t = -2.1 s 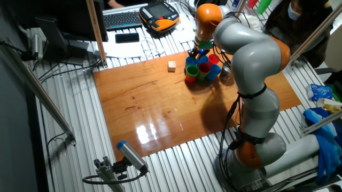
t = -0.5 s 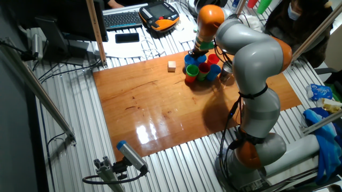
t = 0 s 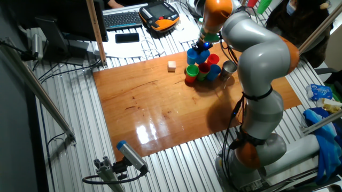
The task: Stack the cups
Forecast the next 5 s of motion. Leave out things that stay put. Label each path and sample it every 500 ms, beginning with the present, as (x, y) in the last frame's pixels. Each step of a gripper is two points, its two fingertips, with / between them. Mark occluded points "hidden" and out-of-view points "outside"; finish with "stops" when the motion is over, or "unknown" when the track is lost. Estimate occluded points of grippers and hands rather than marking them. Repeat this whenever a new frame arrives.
blue plastic cup: (191, 57) (193, 54) (194, 56) (194, 60) (194, 63) (194, 65) (194, 66) (192, 69) stops
blue plastic cup: (203, 57) (205, 55) (206, 57) (205, 60) (205, 62) (206, 63) (205, 64) (203, 68) stops
gripper: (197, 53)/(198, 53) (200, 51)/(200, 51) (200, 52)/(201, 52) (199, 56)/(200, 56) (200, 58)/(201, 58) (201, 60)/(201, 60) (199, 61)/(200, 61) (198, 62)/(199, 62) (196, 63)/(200, 62) (201, 56)/(205, 55) (206, 53)/(206, 53)

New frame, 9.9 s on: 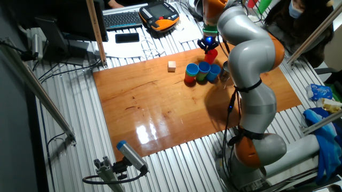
red plastic cup: (211, 57) (213, 55) (215, 57) (217, 60) (217, 64) (216, 66) (215, 69) stops
gripper: (205, 53)/(205, 53) (207, 50)/(207, 50) (209, 52)/(210, 52) (212, 56)/(212, 56) (211, 60)/(212, 60) (210, 61)/(210, 61) (209, 61)/(211, 62) (206, 59)/(211, 59) (206, 52)/(206, 52) stops

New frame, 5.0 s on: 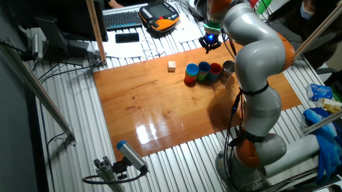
red plastic cup: (214, 70) (214, 70) (214, 70) (214, 70) (214, 70) (214, 70) (214, 70) (215, 71) (215, 71) (215, 69) (214, 64)
gripper: (206, 52)/(206, 52) (206, 52)/(206, 52) (206, 52)/(208, 53) (209, 54)/(213, 57) (210, 58)/(214, 61) (209, 59)/(215, 63) (208, 61)/(214, 65) (207, 63)/(213, 67) (209, 65)/(212, 67) (209, 64)/(210, 64) (207, 58)/(207, 58)

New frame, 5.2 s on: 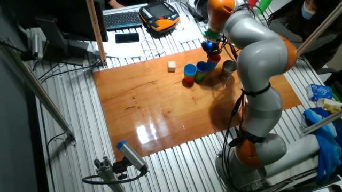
red plastic cup: (213, 61) (214, 59) (215, 57) (214, 55) (211, 56) (209, 57) (207, 60) (204, 63) (203, 66) stops
blue plastic cup: (213, 63) (213, 62) (214, 59) (213, 58) (210, 59) (208, 60) (205, 63) (203, 65) (202, 68) stops
gripper: (207, 56)/(208, 56) (208, 52)/(209, 52) (209, 50)/(210, 51) (209, 51)/(210, 51) (205, 52)/(205, 52) (204, 52)/(204, 52) (202, 54)/(203, 54) (199, 57)/(199, 57) (197, 57)/(199, 58) (193, 57)/(199, 62) (192, 57)/(201, 63)

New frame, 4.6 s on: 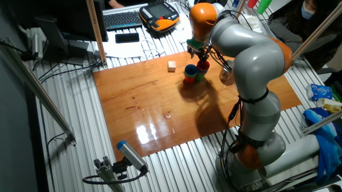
blue plastic cup: (201, 69) (201, 69) (201, 69) (201, 69) (201, 69) (202, 69) (203, 68) (206, 63) (214, 59) (221, 55) (225, 54)
red plastic cup: (203, 67) (203, 67) (203, 67) (203, 67) (203, 67) (203, 67) (204, 65) (207, 61) (215, 56) (222, 52) (226, 51)
blue plastic cup: (202, 69) (202, 69) (202, 69) (202, 69) (202, 69) (202, 68) (203, 67) (206, 62) (214, 58) (222, 54) (226, 53)
green cup with red cup nested inside: (201, 73) (201, 73) (201, 73) (201, 73) (201, 73) (201, 73) (202, 71) (205, 68) (213, 63) (220, 59) (224, 58)
gripper: (192, 57)/(199, 62) (193, 58)/(201, 63) (194, 61)/(200, 65) (194, 62)/(200, 66) (195, 64)/(199, 66) (195, 64)/(198, 67) (196, 65)/(197, 66) (201, 61)/(202, 61) (208, 56)/(210, 57) (214, 53)/(216, 54) (219, 53)/(220, 53)

